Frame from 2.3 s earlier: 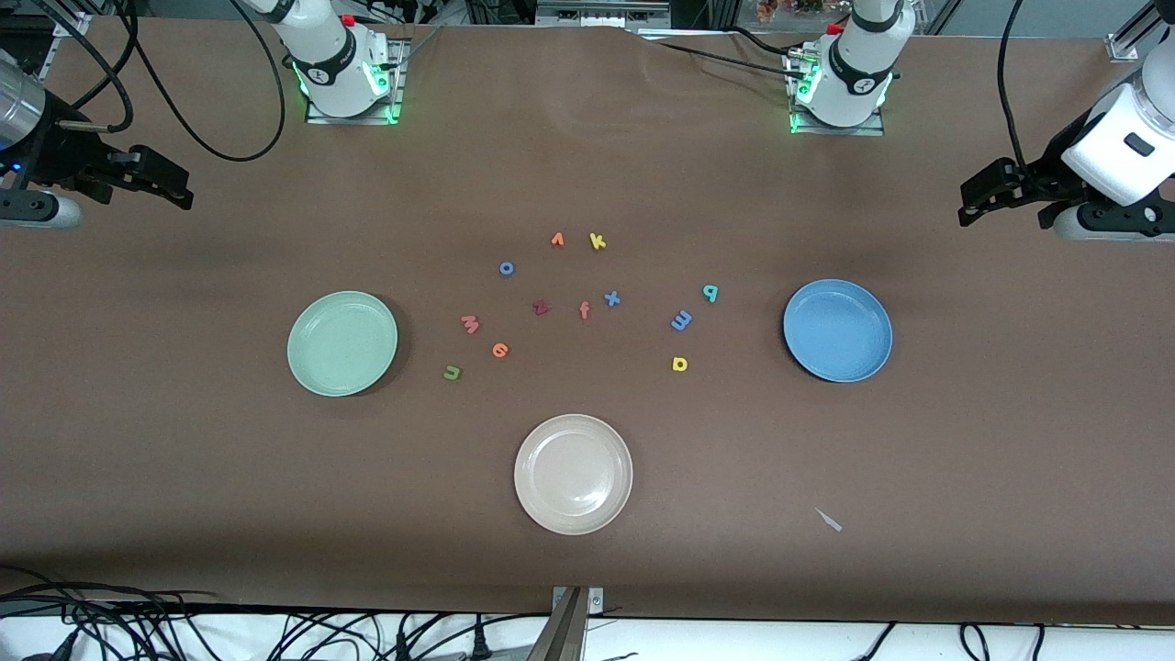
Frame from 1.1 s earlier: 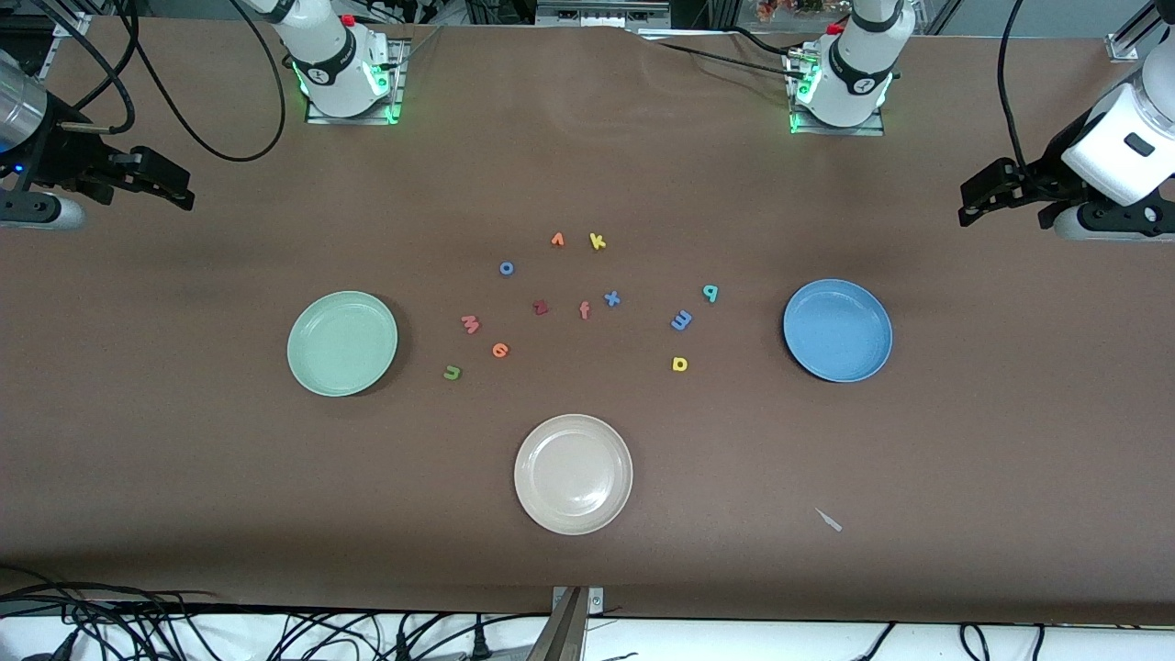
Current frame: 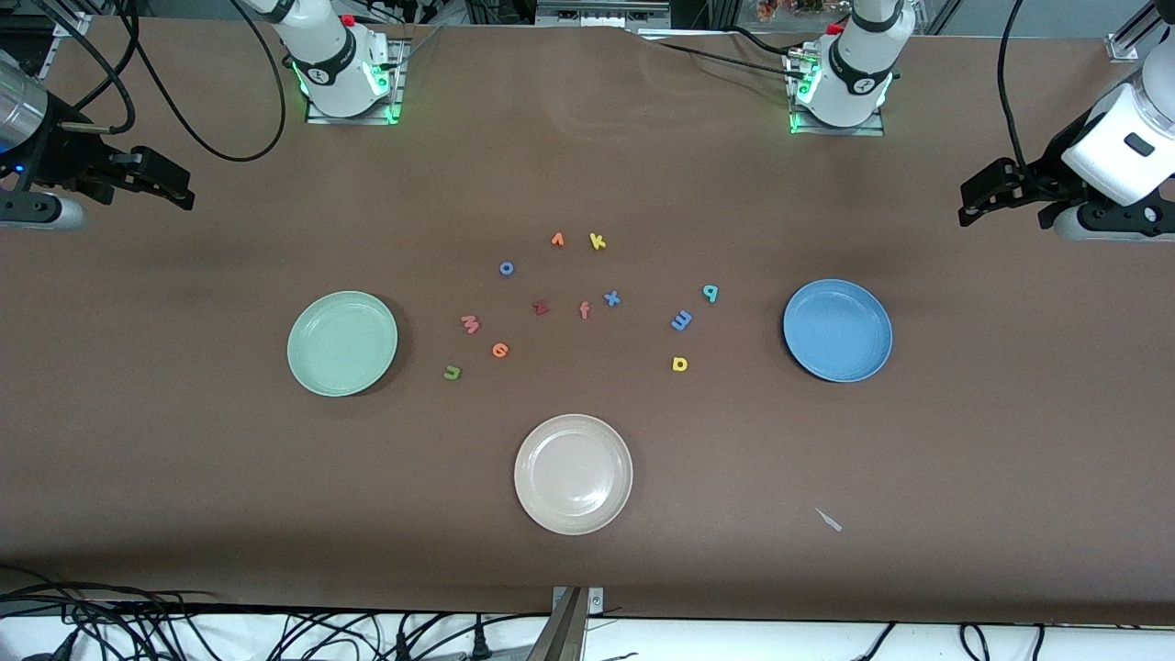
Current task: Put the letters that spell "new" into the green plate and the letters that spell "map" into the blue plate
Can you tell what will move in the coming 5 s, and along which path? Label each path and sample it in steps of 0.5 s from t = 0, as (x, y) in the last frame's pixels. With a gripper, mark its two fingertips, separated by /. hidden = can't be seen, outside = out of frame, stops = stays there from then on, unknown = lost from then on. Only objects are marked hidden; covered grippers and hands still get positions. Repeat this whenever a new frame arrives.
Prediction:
robot's left gripper: (962, 218)/(1035, 219) (962, 218)/(1035, 219) (962, 218)/(1035, 219) (962, 218)/(1035, 219) (962, 218)/(1035, 219) (962, 218)/(1035, 219) (962, 218)/(1035, 219) (962, 218)/(1035, 219) (962, 218)/(1034, 219) (962, 218)/(1034, 219) (912, 226)/(982, 232)
robot's right gripper: (117, 199)/(190, 205) (117, 200)/(190, 205) (117, 200)/(190, 205) (117, 200)/(190, 205) (117, 200)/(190, 205) (117, 200)/(190, 205) (117, 200)/(190, 205) (117, 200)/(191, 205) (119, 201)/(191, 206) (138, 215)/(209, 219) (236, 273)/(297, 273)

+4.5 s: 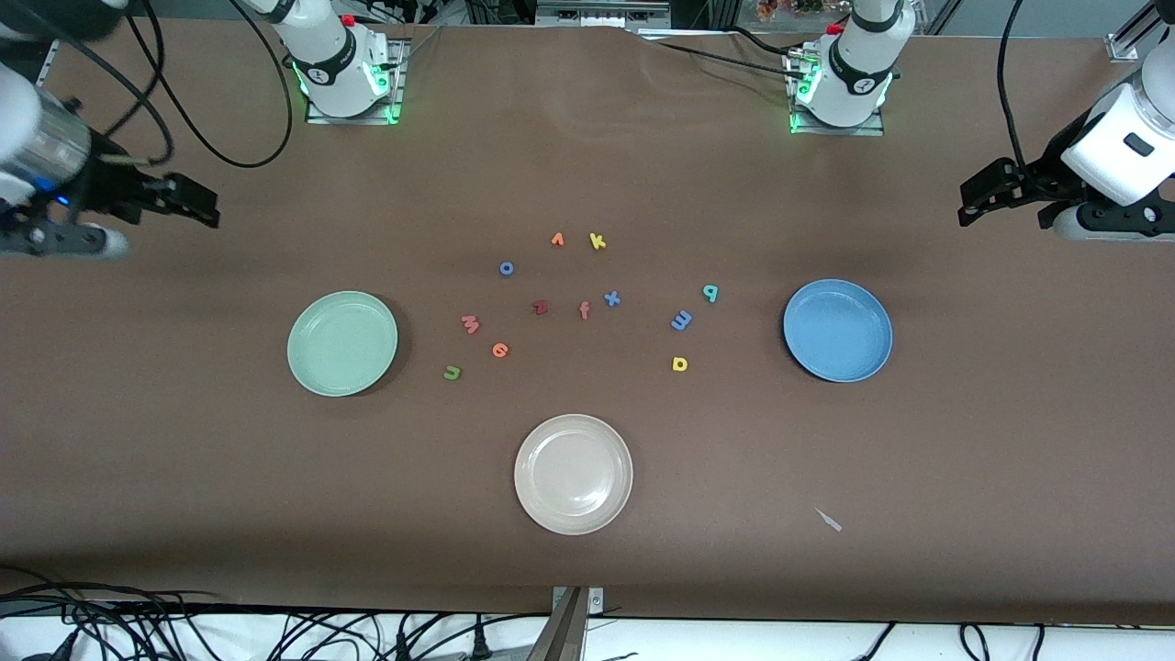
robot's left gripper: (962, 218)/(1034, 219) (903, 228)/(972, 234) (788, 292)/(845, 307) (694, 292)/(742, 314) (661, 304)/(705, 326) (658, 306)/(696, 328) (659, 306)/(689, 325) (672, 315)/(683, 322) (702, 316)/(715, 323) (801, 336)/(814, 345) (833, 332)/(844, 342)
robot's right gripper: (144, 220)/(215, 223) (244, 277)/(304, 277) (309, 326)/(364, 325) (372, 344)/(422, 353) (403, 357)/(447, 373) (417, 362)/(459, 378) (427, 370)/(465, 385) (434, 375)/(464, 385) (441, 377)/(459, 383) stops

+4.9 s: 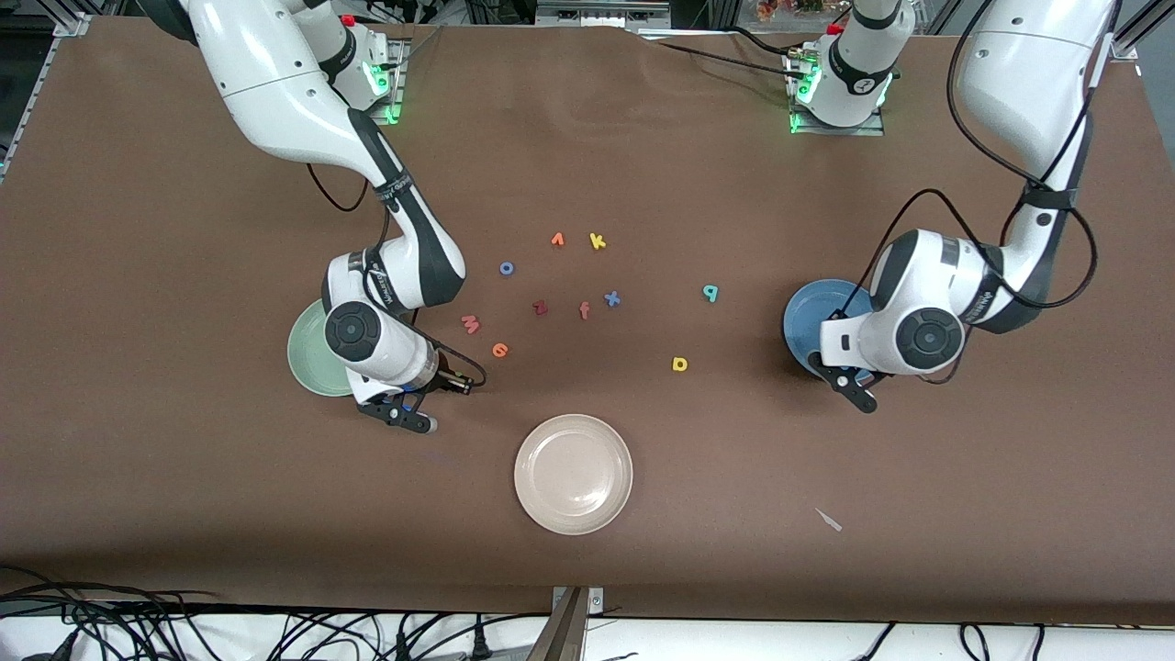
robot's left gripper: (841, 336)/(853, 345) (830, 330)/(841, 340) (820, 324)/(849, 349) (768, 307)/(810, 336) (699, 295)/(742, 312) (687, 281)/(724, 296) (691, 278)/(719, 289) (701, 284)/(714, 290) (715, 290)/(729, 296) (793, 307)/(807, 314) (839, 313)/(852, 321)
robot's right gripper: (445, 384)/(457, 388) (423, 375)/(436, 378) (364, 361)/(378, 363) (336, 349)/(349, 350) (328, 344)/(349, 344) (331, 340)/(380, 344) (392, 327)/(440, 338) (424, 319)/(468, 339) (437, 314)/(472, 343) (449, 308)/(481, 339) (445, 310)/(484, 332)

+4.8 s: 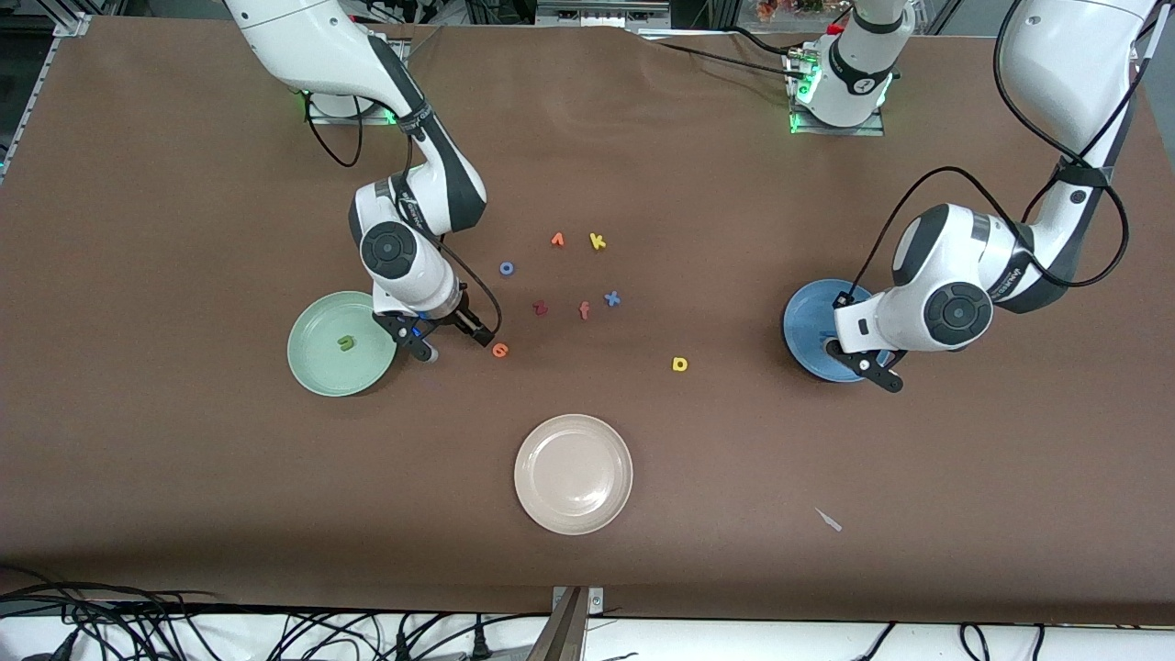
robot's left gripper: (845, 315)/(859, 323) (828, 310)/(841, 318) (830, 298)/(842, 306) (822, 297)/(853, 316) (795, 312)/(838, 340) (700, 327)/(750, 340) (667, 346)/(716, 358) (656, 346)/(702, 359) (654, 356)/(695, 368) (668, 364)/(686, 369) (690, 359)/(704, 363)
robot's right gripper: (448, 309)/(482, 337) (442, 311)/(486, 321) (442, 318)/(488, 311) (447, 332)/(490, 315) (458, 331)/(483, 320) (468, 328)/(481, 322) (411, 344)/(424, 339) (350, 345)/(364, 341) (333, 346)/(356, 342) (341, 348)/(391, 341) (398, 341)/(447, 341)

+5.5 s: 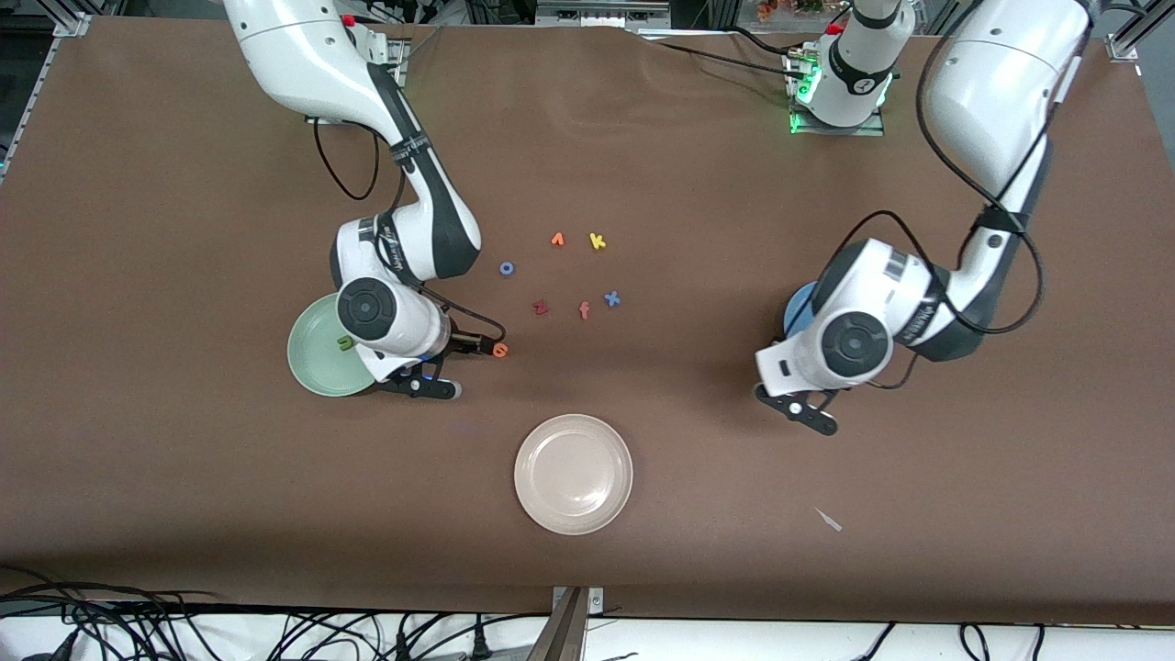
orange letter e: (499, 349) hidden hidden hidden hidden hidden hidden hidden hidden hidden (362, 362)
robot's left gripper: (795, 360)/(809, 367) (819, 346)/(832, 352) (808, 345)/(849, 364) (835, 349)/(890, 371) (923, 327)/(997, 345) (1011, 292)/(1085, 295) (986, 253)/(1057, 256) (966, 246)/(1036, 248) (947, 243)/(1019, 247) stops
robot's right gripper: (433, 343)/(481, 350) (461, 345)/(506, 356) (465, 346)/(509, 358) (476, 350)/(511, 359) (490, 353)/(506, 357) (493, 354)/(506, 357) (489, 357)/(503, 359) (406, 350)/(421, 350) (346, 346)/(364, 348) (348, 334)/(400, 335) (347, 305)/(405, 300)

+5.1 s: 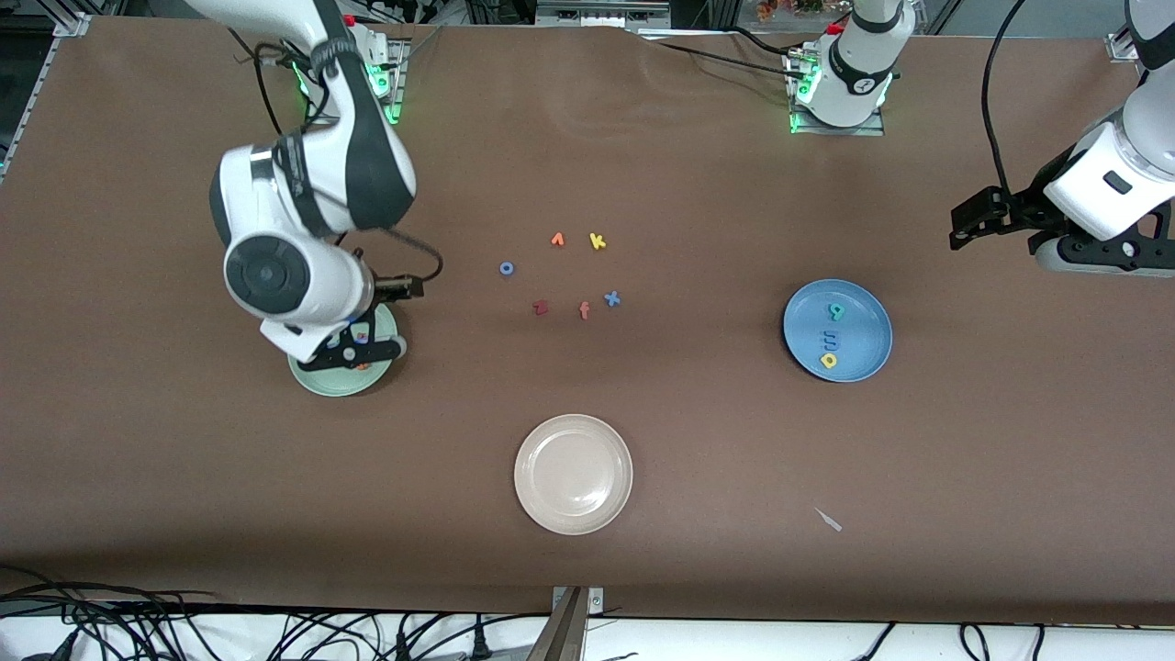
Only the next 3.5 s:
robot's right gripper: (345, 299)/(405, 291) (285, 258)/(351, 246) (168, 212)/(241, 208) (120, 210)/(194, 212) stops

